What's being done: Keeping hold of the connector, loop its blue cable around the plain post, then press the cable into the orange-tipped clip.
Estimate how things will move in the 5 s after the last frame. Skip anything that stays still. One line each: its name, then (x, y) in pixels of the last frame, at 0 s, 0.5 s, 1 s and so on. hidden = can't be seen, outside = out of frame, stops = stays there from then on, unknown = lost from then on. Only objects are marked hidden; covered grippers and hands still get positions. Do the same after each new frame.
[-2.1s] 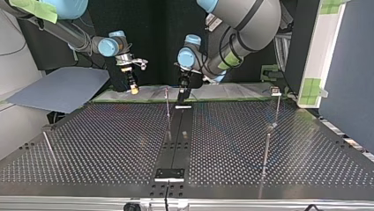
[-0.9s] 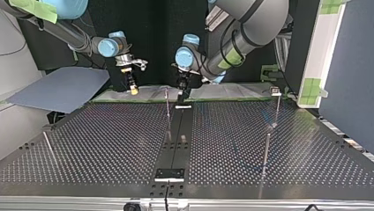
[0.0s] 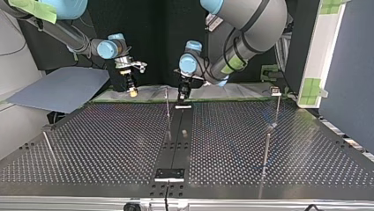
robot's left gripper: (182, 98) (183, 102) (186, 110) (187, 112) (189, 112) (189, 107) (182, 101) (176, 91) (179, 81) (173, 82) (172, 82)
robot's right gripper: (134, 93) (132, 97) (128, 102) (130, 102) (129, 106) (129, 106) (131, 105) stops

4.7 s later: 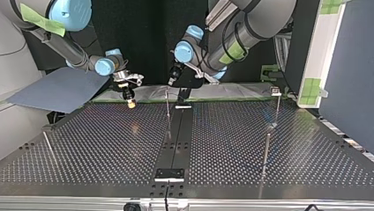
robot's left gripper: (172, 82) (172, 82) (172, 82) (173, 82) (174, 81) (174, 81) (176, 79) (182, 81) (188, 76) (195, 66) (201, 56)
robot's right gripper: (132, 104) (133, 104) (133, 104) (134, 104) (134, 104) (134, 103) (134, 103) (134, 103) (135, 102) (130, 103) (124, 106)

